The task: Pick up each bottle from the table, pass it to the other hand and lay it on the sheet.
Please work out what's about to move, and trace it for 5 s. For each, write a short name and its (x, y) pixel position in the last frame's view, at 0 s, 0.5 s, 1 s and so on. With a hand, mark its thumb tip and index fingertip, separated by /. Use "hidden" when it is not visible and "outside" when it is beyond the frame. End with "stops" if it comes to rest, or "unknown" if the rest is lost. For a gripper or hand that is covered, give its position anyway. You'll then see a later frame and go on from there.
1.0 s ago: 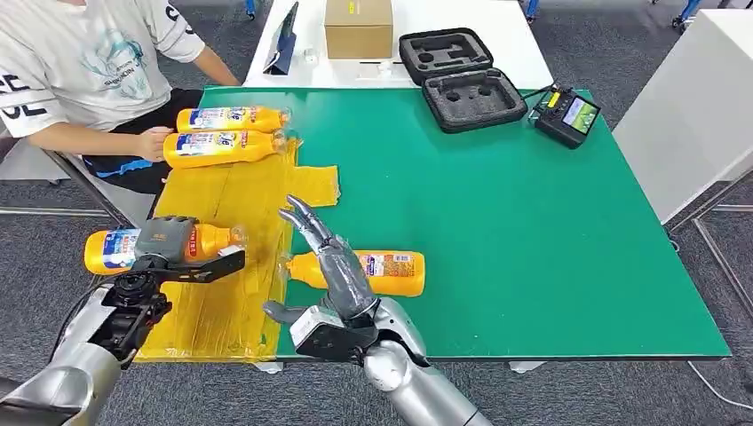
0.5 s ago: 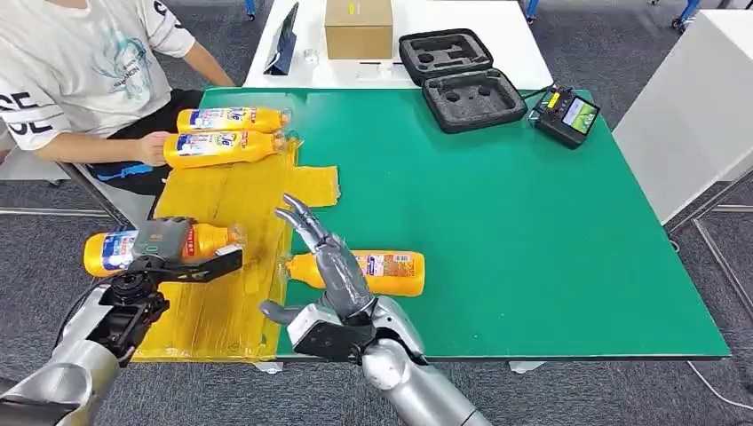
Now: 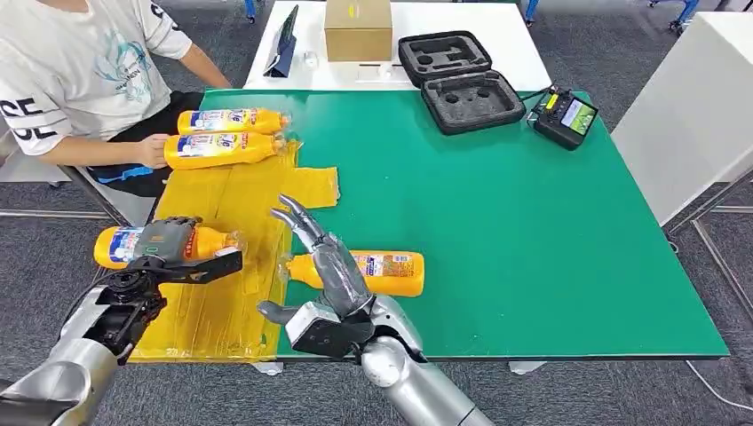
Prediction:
orange detergent bottle: (167, 245) (180, 247) (186, 252) (187, 254) (190, 233) (204, 191) (211, 176) stops
orange detergent bottle: (358, 272) (358, 272) (358, 272) (358, 272) (358, 270) (358, 269) (358, 269) (358, 267) (315, 223) (337, 199) (335, 210)
left robot hand: (192, 251)/(200, 219) (204, 249)/(209, 217) (219, 237)/(226, 212) (196, 209)/(163, 169) (177, 203)/(108, 155) (172, 209)/(96, 158) (170, 211)/(92, 163) (170, 213)/(93, 165) (196, 231)/(154, 208) (232, 239)/(216, 216) (272, 257)/(270, 218)
right robot hand: (259, 306)/(271, 212) (262, 306)/(274, 213) (265, 306)/(277, 214) (294, 301)/(294, 222) (325, 289)/(332, 221) (348, 287)/(353, 235) (357, 285)/(360, 241) (362, 282)/(364, 246) (329, 262)/(342, 209) (338, 244)/(366, 191) (337, 256)/(364, 205)
human hand on the left: (171, 135)/(168, 145) (175, 136)/(172, 146) (145, 150)/(142, 163) (119, 223)/(113, 247) (146, 212)/(128, 234) (165, 168)/(160, 187) (170, 154)/(169, 175) (153, 113)/(156, 132) (159, 66)/(166, 84) (175, 109)/(171, 124) (179, 121)/(172, 136)

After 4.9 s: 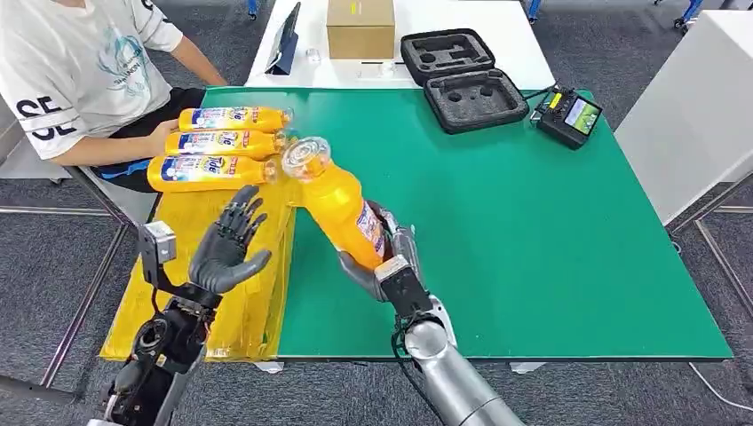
orange detergent bottle: (339, 207) (318, 221) (272, 244) (266, 242) (260, 241) (233, 227) (214, 205) (211, 224) (209, 232) (206, 240) (205, 247)
left robot hand: (267, 253)/(265, 215) (294, 275)/(289, 227) (294, 274)/(291, 209) (289, 259)/(279, 204) (283, 244)/(268, 200) (260, 224)/(235, 187) (241, 215)/(212, 172) (239, 232)/(251, 200) (239, 238)/(249, 205) (240, 244)/(248, 209) (238, 246)/(247, 210)
right robot hand: (340, 253)/(367, 202) (326, 266)/(349, 215) (295, 287)/(304, 232) (289, 294)/(299, 231) (282, 302)/(295, 230) (278, 293)/(296, 213) (289, 286)/(319, 181) (253, 301)/(296, 192) (253, 303)/(294, 195) (252, 304)/(291, 198) (252, 306)/(288, 202)
human hand on the left: (179, 121)/(172, 136) (179, 120)/(172, 135) (178, 122)/(172, 136) (178, 123)/(172, 137) (178, 123)/(172, 137) (178, 125)/(172, 138) (178, 126)/(172, 138) (178, 127)/(172, 138) (178, 128)/(172, 138) (178, 128)/(172, 138) (186, 120)/(183, 126)

